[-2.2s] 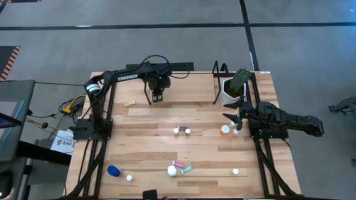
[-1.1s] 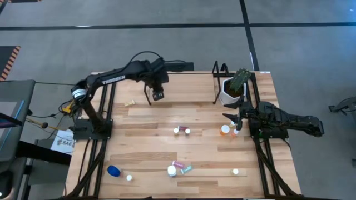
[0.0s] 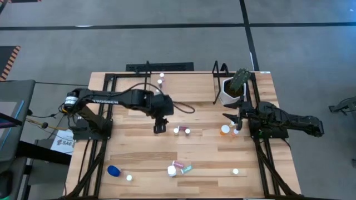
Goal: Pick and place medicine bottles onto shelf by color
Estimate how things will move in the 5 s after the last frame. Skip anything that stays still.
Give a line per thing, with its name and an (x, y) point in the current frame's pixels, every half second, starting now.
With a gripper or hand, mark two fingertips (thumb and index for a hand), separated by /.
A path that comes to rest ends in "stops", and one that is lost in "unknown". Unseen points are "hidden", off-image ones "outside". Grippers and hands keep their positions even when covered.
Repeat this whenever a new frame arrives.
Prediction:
robot's left gripper: (167, 116)/(168, 122) (169, 128)/(169, 134) (175, 136)/(174, 142) (169, 137)/(168, 143) (167, 130)/(167, 137) (167, 132)/(167, 139) (166, 133)/(166, 139) (163, 135)/(163, 141) stops
robot's right gripper: (222, 114)/(223, 105) (222, 112)/(224, 103) (233, 102)/(233, 93) (235, 93)/(235, 86) (221, 92)/(222, 85) (198, 104)/(199, 95) (192, 118)/(195, 110) (188, 131)/(189, 121) (186, 137)/(186, 127) stops

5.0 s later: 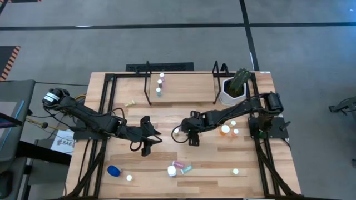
robot's left gripper: (161, 135)/(161, 141) (161, 135)/(161, 141) (161, 135)/(161, 141) (161, 132)/(162, 138) (162, 128)/(163, 134) (163, 127)/(164, 134) (165, 125)/(166, 131) (164, 122)/(165, 128) stops
robot's right gripper: (187, 136)/(188, 127) (186, 134)/(187, 129) (188, 132)/(189, 126) (193, 97)/(195, 93) (197, 85)/(199, 82) (193, 80)/(195, 77) (189, 77)/(193, 74) (188, 76)/(191, 73) (187, 77)/(189, 74) (184, 79)/(186, 75) (184, 79)/(187, 75)

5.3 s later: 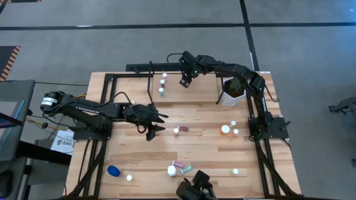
small yellow bottle: (176, 132) (176, 132) (176, 132) (176, 132) (176, 132) (176, 132) (176, 132) (176, 132) (179, 122) (189, 98) (194, 84)
robot's left gripper: (164, 123)/(165, 128) (164, 125)/(165, 130) (161, 129)/(162, 135) (161, 128)/(162, 133) (159, 131)/(160, 137) (156, 133)/(158, 139) (154, 134)/(156, 140) (154, 133)/(156, 139) (154, 133)/(156, 139) (154, 130)/(156, 136) (154, 129)/(156, 135)
robot's right gripper: (184, 80)/(188, 74) (189, 89)/(193, 82) (193, 115)/(195, 107) (193, 129)/(196, 121) (182, 129)/(184, 121) (175, 134)/(176, 125) (174, 134)/(175, 126) (174, 133)/(175, 128) (175, 129)/(175, 124) (187, 97)/(189, 93) (193, 82)/(196, 80)

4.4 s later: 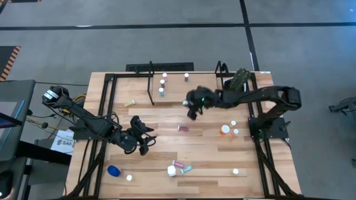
small yellow bottle: (186, 104) (193, 85) (195, 80) (196, 79) hidden (196, 79) stops
robot's right gripper: (183, 105)/(185, 101) (193, 82)/(197, 80) (192, 79)/(196, 77) (193, 77)/(197, 75) (192, 77)/(198, 74) (193, 84)/(199, 80) (205, 127)/(209, 121) (232, 138)/(239, 133) (234, 132)/(240, 126) (235, 131)/(241, 126) (232, 132)/(238, 126)

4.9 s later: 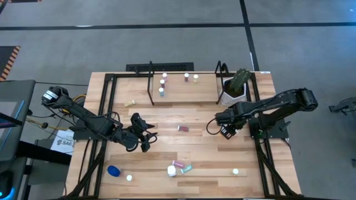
black-gloved hand: outside outside outside outside outside outside outside (218, 199)/(229, 190) (214, 194)/(222, 181) (211, 192)/(217, 177) (211, 192)/(216, 177)
robot's right gripper: (232, 132)/(238, 126) (234, 133)/(239, 128) (234, 134)/(237, 131) (223, 132)/(226, 129) (215, 118)/(217, 114) (207, 98)/(208, 93) (211, 87)/(211, 82) (211, 84)/(211, 79) (208, 79)/(206, 74) (206, 77)/(204, 73) (206, 78)/(203, 73)

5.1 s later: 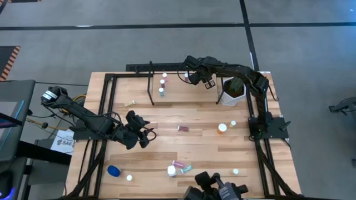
black-gloved hand: (211, 192)/(216, 177) (211, 192)/(216, 177) (212, 192)/(218, 177) (222, 199)/(230, 194) outside outside outside outside outside outside outside
robot's right gripper: (206, 78)/(203, 73) (205, 79)/(202, 73) (205, 78)/(203, 70) (206, 82)/(207, 74) (212, 111)/(214, 102) (232, 130)/(235, 122) (234, 129)/(236, 121) (233, 125)/(236, 118) (233, 123)/(235, 117) (231, 123)/(233, 119) (218, 115)/(220, 111)

